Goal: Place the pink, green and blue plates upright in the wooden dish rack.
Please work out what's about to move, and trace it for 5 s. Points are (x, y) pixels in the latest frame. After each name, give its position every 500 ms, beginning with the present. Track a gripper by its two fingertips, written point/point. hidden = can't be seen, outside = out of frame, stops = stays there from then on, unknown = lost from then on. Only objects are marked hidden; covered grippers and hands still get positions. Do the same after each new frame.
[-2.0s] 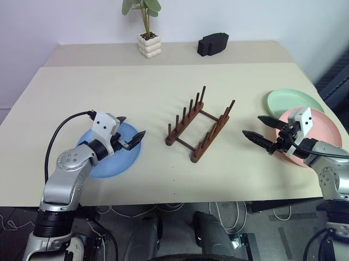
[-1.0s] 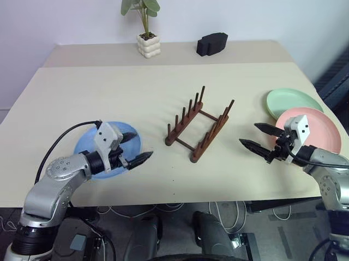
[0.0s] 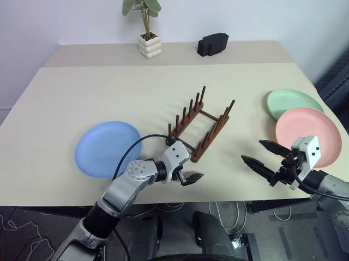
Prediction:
wooden dish rack: (198, 127) (204, 125) (215, 130) (221, 138) (221, 138) (221, 138) (221, 138) (221, 135) (217, 128) (216, 123) (217, 123)
left gripper: (191, 152)/(204, 174) (194, 151)/(198, 156) (192, 151)/(196, 157) (188, 150)/(191, 161) (184, 147)/(188, 161) (181, 157)/(182, 160) (196, 166)/(198, 168) (199, 159)/(200, 161) (196, 151)/(197, 153) (190, 141)/(192, 144) (186, 137)/(189, 145)
right gripper: (258, 141)/(241, 156) (246, 147)/(231, 164) (248, 152)/(232, 168) (249, 160)/(234, 175) (249, 162)/(237, 175) (250, 169)/(248, 171) (254, 165)/(253, 167) (253, 154)/(252, 156) (249, 146)/(248, 148) (248, 143)/(246, 145) (256, 146)/(251, 152)

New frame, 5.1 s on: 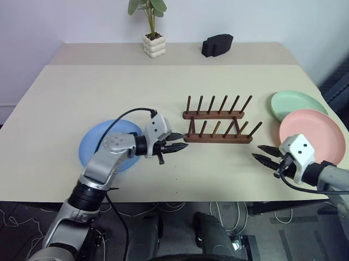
pink plate: (312, 139) (312, 139) (312, 139) (311, 138) (312, 141) (303, 120) (285, 82) (269, 58) (263, 82) (262, 91) (260, 100)
left gripper: (185, 136)/(189, 145) (171, 131)/(179, 150) (163, 132)/(173, 153) (188, 144)/(194, 171) (192, 147)/(198, 173) (191, 147)/(197, 173) (190, 145)/(197, 171) (189, 144)/(197, 169) (190, 142)/(197, 168) (189, 138)/(198, 163) (189, 132)/(198, 158)
right gripper: (257, 146)/(251, 154) (267, 140)/(253, 156) (275, 134)/(256, 152) (302, 150)/(281, 157) (293, 153)/(283, 157) (286, 132)/(284, 134) (279, 97)/(279, 97) (273, 73)/(275, 72) (273, 87)/(275, 86) (273, 90)/(275, 88) (282, 85)/(285, 82)

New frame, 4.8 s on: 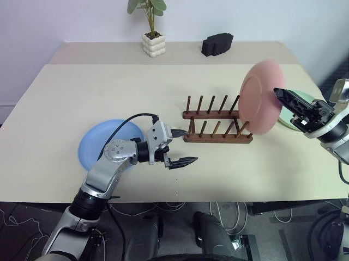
pink plate: (261, 97) (258, 103) (255, 103) stops
green plate: (300, 111) (300, 111) (297, 109) (296, 108) (298, 109) (310, 112) hidden (236, 37) (231, 72) (229, 80) (228, 92)
right gripper: (274, 91)/(274, 88) (293, 76)/(302, 74) (301, 99)/(293, 104) (299, 120)/(279, 129) (290, 120)/(280, 127) (293, 106)/(291, 108) (311, 19)/(313, 18) (244, 49)/(248, 49) (238, 72)/(240, 71) (236, 77)/(238, 76) (237, 80)/(237, 79)

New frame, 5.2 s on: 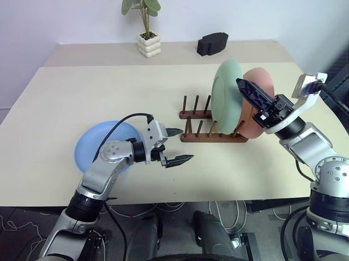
blue plate: (107, 150) (107, 150) (107, 150) (106, 148) (107, 146) (122, 124) (150, 60) (170, 58) (171, 64) (167, 62) (176, 48)
left gripper: (184, 131)/(194, 156) (183, 131)/(194, 156) (150, 113)/(164, 132) (106, 126)/(118, 132) (84, 145)/(90, 142) (94, 114)/(97, 112) (112, 42)/(116, 41) (131, 39)/(136, 38) (128, 35)/(141, 36) (81, 31)/(109, 33) (85, 67)/(112, 75)
right gripper: (238, 81)/(236, 79) (232, 80)/(240, 79) (218, 81)/(202, 111) (200, 93)/(189, 125) (192, 96)/(183, 129) (192, 93)/(182, 125) (180, 84)/(173, 115) (172, 85)/(168, 115) (170, 99)/(170, 106) (165, 98)/(166, 102) (174, 77)/(175, 78)

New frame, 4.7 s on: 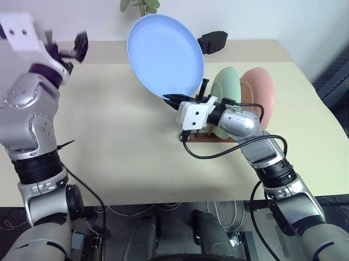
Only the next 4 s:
blue plate: (165, 58) (184, 42) (194, 52) (197, 74) (197, 80) (195, 93) (196, 103) stops
left gripper: (51, 30)/(85, 32) (108, 91)/(130, 103) (139, 121)/(155, 139) (148, 127)/(162, 146) (148, 126)/(163, 146) (149, 126)/(164, 146) (149, 125)/(164, 145) (145, 123)/(160, 142) (130, 126)/(146, 142)
right gripper: (163, 95)/(164, 99) (181, 64)/(183, 65) (191, 60)/(194, 59) (196, 70)/(198, 69) (196, 73)/(198, 72) (196, 66)/(200, 65) (202, 60)/(214, 56) (284, 107)/(302, 89) (270, 150)/(289, 135)

